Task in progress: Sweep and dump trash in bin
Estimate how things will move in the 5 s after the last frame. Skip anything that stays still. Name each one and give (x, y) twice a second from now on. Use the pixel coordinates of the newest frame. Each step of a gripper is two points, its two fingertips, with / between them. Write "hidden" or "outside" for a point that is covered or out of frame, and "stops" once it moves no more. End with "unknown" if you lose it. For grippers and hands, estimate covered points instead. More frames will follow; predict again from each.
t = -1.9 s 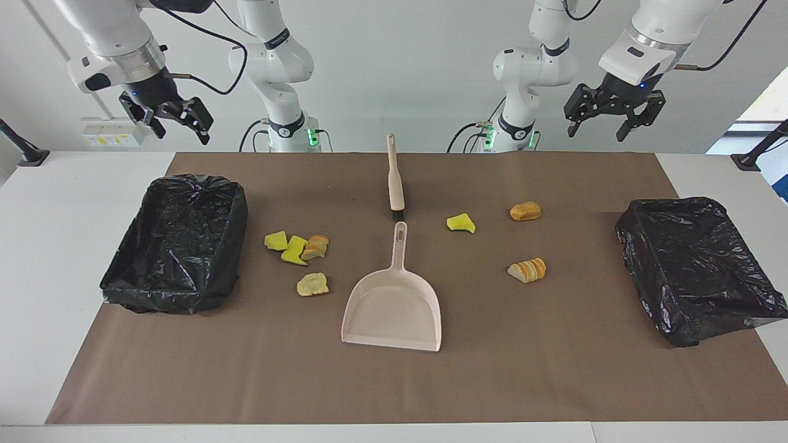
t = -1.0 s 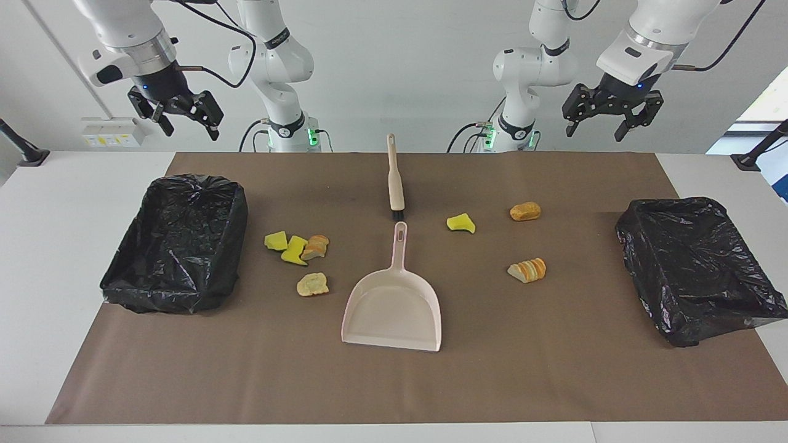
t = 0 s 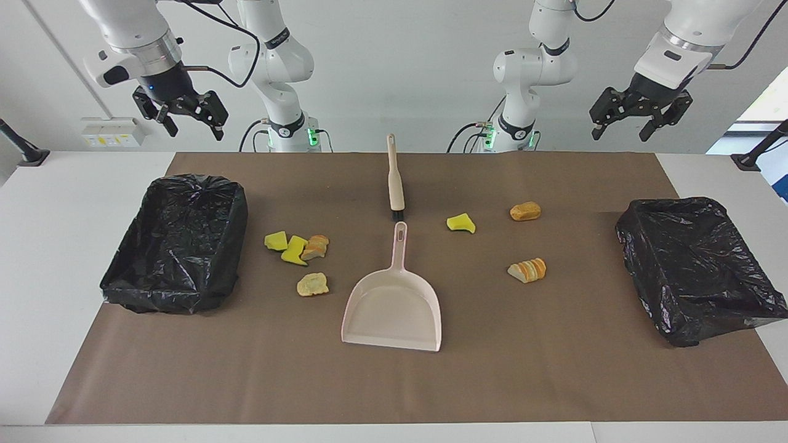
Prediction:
robot's left gripper: (598, 136)/(643, 136) (598, 136)/(643, 136) (598, 136)/(643, 136) (598, 136)/(643, 136) (593, 136)/(638, 137) (545, 133)/(589, 135) (448, 135)/(487, 137) (396, 143)/(428, 145) (381, 157)/(410, 159) (378, 160)/(406, 163) (384, 164)/(398, 165)
robot's right gripper: (181, 135)/(223, 138) (181, 135)/(224, 138) (181, 135)/(224, 138) (181, 135)/(224, 138) (181, 135)/(224, 138) (182, 134)/(225, 138) (208, 148)/(252, 148) (266, 206)/(306, 208) (345, 241)/(381, 247) (379, 245)/(413, 250) (382, 243)/(415, 247)

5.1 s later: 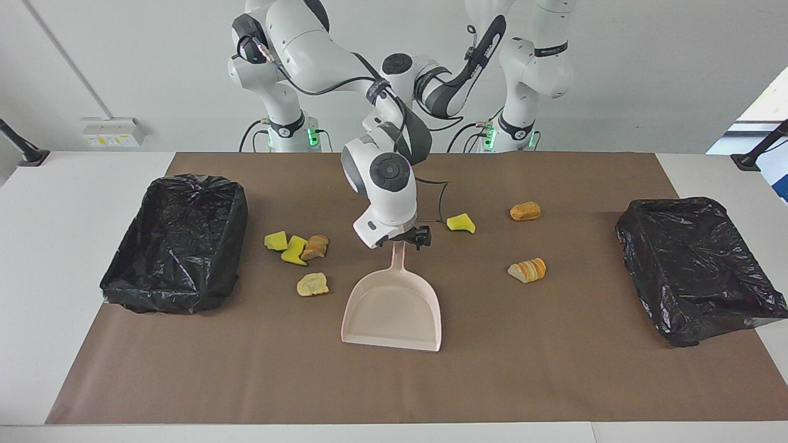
pink dustpan: (393, 303) (393, 302) (393, 302) (371, 283) (354, 262) (367, 229) (378, 223) (385, 223) (386, 225) stops
beige hand brush: hidden hidden (459, 182) (497, 179) (531, 176) (530, 179) (508, 210) (499, 218) (493, 226) (472, 227) (442, 219)
yellow sponge piece: (461, 223) (464, 224) (482, 229) (488, 230) (492, 230) (492, 230) (485, 232) (456, 238) (443, 240) (439, 239) (419, 226)
golden bread roll: (526, 212) (526, 212) (526, 212) (526, 212) (526, 212) (523, 213) (499, 230) (468, 263) (446, 293) (441, 303) (442, 302)
robot's left gripper: (385, 164)/(396, 165) (402, 159)/(410, 159) (447, 161)/(455, 158) (502, 156)/(509, 151) (508, 157)/(514, 151) (498, 183)/(504, 177) (491, 189)/(499, 186) (489, 194)/(498, 194) (488, 200)/(497, 200) (477, 205)/(485, 206) (433, 190)/(441, 192)
robot's right gripper: (382, 243)/(414, 246) (394, 244)/(406, 245) (388, 242)/(400, 243) (337, 207)/(350, 204) (310, 186)/(320, 179) (311, 197)/(317, 188) (320, 207)/(324, 197) (331, 212)/(333, 202) (331, 214)/(333, 204) stops

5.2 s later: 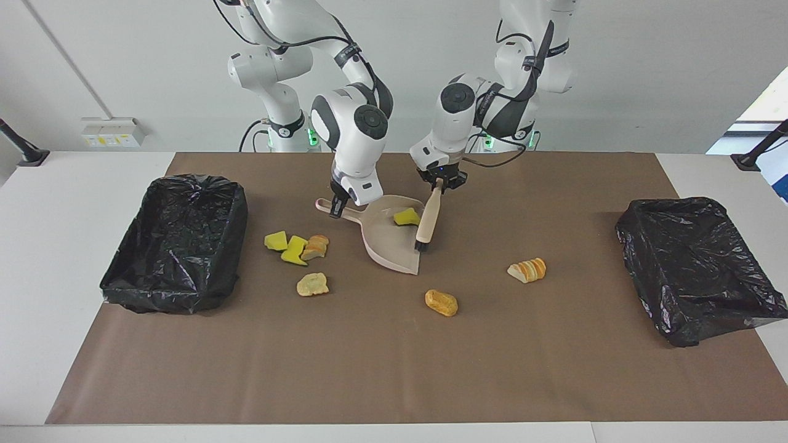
beige hand brush: (430, 214) (494, 224) (573, 268) (542, 272) (476, 254) (426, 228) (452, 237) (468, 253) (475, 307) (455, 300) (441, 259)
golden bread roll: (442, 303) (442, 303) (442, 303) (442, 303) (442, 303) (442, 303) (442, 303) (442, 303) (442, 303) (434, 297) (413, 276)
striped croissant: (527, 269) (527, 269) (527, 269) (515, 269) (457, 262) (392, 243) stops
robot's left gripper: (428, 183)/(436, 185) (494, 200)/(504, 201) (562, 238)/(571, 237) (532, 240)/(541, 241) (464, 221)/(473, 223) (422, 198)/(431, 200) (449, 206)/(458, 208) (489, 250)/(499, 254) (487, 276)/(496, 281) (470, 272)/(478, 277) (455, 233)/(462, 238)

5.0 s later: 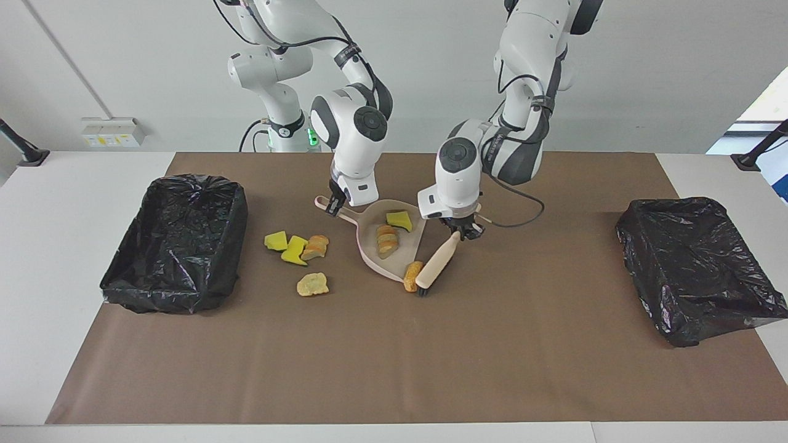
pink dustpan: (384, 235) (383, 235) (383, 235) (383, 236) (375, 236) (296, 222) (235, 210) (163, 201) (110, 201) (107, 205) (103, 203)
beige hand brush: (441, 258) (416, 231) (420, 224) (445, 215) (462, 203) (424, 175) (410, 168) stops
yellow sponge piece: (399, 220) (399, 220) (396, 218) (396, 219) (390, 220) (319, 204) (263, 191) (195, 185) (159, 188) (174, 197) (175, 202)
golden bread roll: (412, 276) (385, 255) (382, 254) (381, 254) (371, 255) (284, 242) (222, 230) (155, 223) (121, 223) (159, 234) (185, 240)
striped croissant: (388, 240) (377, 231) (377, 231) (376, 231) (368, 231) (289, 217) (229, 204) (161, 197) (127, 198) (152, 213) (164, 222)
robot's left gripper: (454, 233)/(462, 237) (428, 208)/(435, 211) (434, 197)/(442, 200) (458, 190)/(467, 190) (447, 174)/(456, 173) (415, 152)/(423, 152) (400, 149)/(408, 148) (398, 152)/(406, 152) (388, 154)/(413, 153) (406, 156)/(440, 158) (472, 148)/(514, 151)
robot's right gripper: (332, 215)/(336, 207) (331, 215)/(335, 206) (331, 215)/(335, 206) (331, 215)/(335, 206) (314, 210)/(320, 202) (236, 190)/(245, 181) (125, 168)/(136, 159) (44, 154)/(56, 146) (31, 171)/(40, 161) (28, 177)/(35, 166) (17, 172)/(24, 161)

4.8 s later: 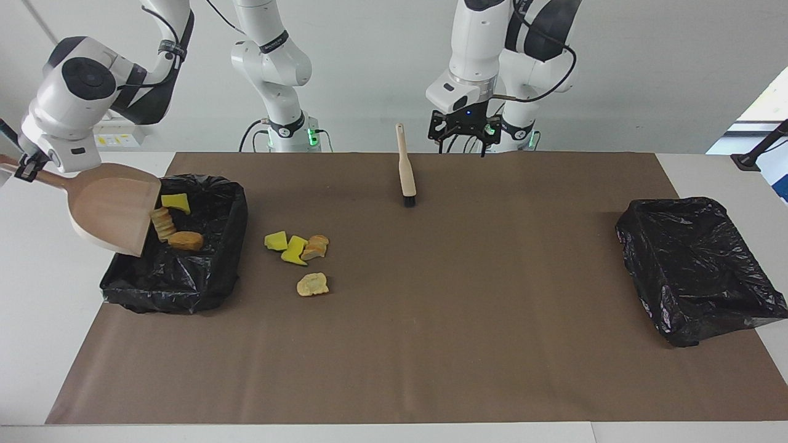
pink dustpan: (105, 204) (101, 201) (110, 171) (265, 212) (372, 251) (393, 255) (413, 264) (422, 274) stops
robot's left gripper: (442, 152)/(481, 155) (514, 133)/(559, 136) (538, 134)/(583, 138) (550, 134)/(596, 138) (557, 135)/(602, 139) (572, 139)/(618, 142) (568, 138)/(614, 141) (576, 139)/(622, 142) stops
robot's right gripper: (22, 178)/(28, 167) (8, 142)/(17, 131) (105, 155)/(114, 145) (246, 207)/(251, 197) (321, 248)/(324, 238) (335, 249)/(338, 239) (372, 229)/(380, 222) (401, 219)/(412, 217) (415, 217)/(426, 218) (413, 221)/(424, 220) (411, 222)/(423, 221)

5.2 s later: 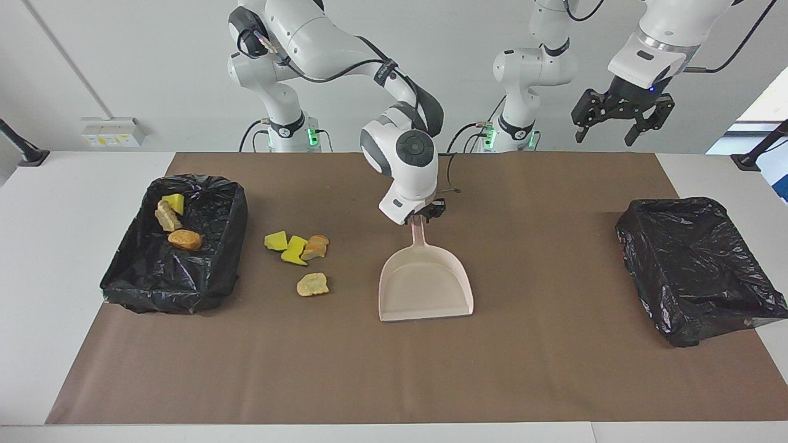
pink dustpan: (424, 277) (424, 277) (424, 277) (424, 277) (424, 277) (424, 277) (425, 276) (428, 274) (443, 266) (454, 255) (457, 247)
beige hand brush: hidden (406, 170) (406, 170) (406, 170) (406, 170) (405, 170) (375, 180) (306, 203) (270, 220) (287, 226) (314, 228)
small yellow sponge chunk: (276, 241) (276, 241) (276, 241) (276, 241) (276, 241) (276, 241) (276, 241) (276, 241) (276, 241) (291, 240) (313, 239)
notched yellow sponge piece: (294, 251) (294, 251) (294, 251) (294, 251) (294, 251) (294, 251) (294, 251) (294, 251) (294, 251) (310, 246) (332, 239)
brown-crusted bread chunk: (315, 247) (315, 247) (315, 247) (315, 247) (315, 247) (315, 247) (315, 247) (315, 247) (315, 247) (330, 241) (351, 231)
robot's left gripper: (581, 139)/(627, 141) (591, 141)/(637, 142) (567, 140)/(613, 143) (471, 188)/(512, 193) (409, 223)/(443, 228) (406, 233)/(439, 238) (408, 235)/(436, 239) (418, 239)/(429, 241) (469, 214)/(481, 220) (490, 215)/(499, 224) (471, 210)/(478, 219)
robot's right gripper: (407, 222)/(426, 221) (393, 184)/(427, 182) (392, 137)/(422, 134) (387, 145)/(414, 142) (391, 146)/(415, 144) (399, 145)/(407, 145) (377, 133)/(385, 133) (305, 157)/(313, 159) (267, 194)/(276, 195) (291, 201)/(300, 200) (303, 195)/(310, 192)

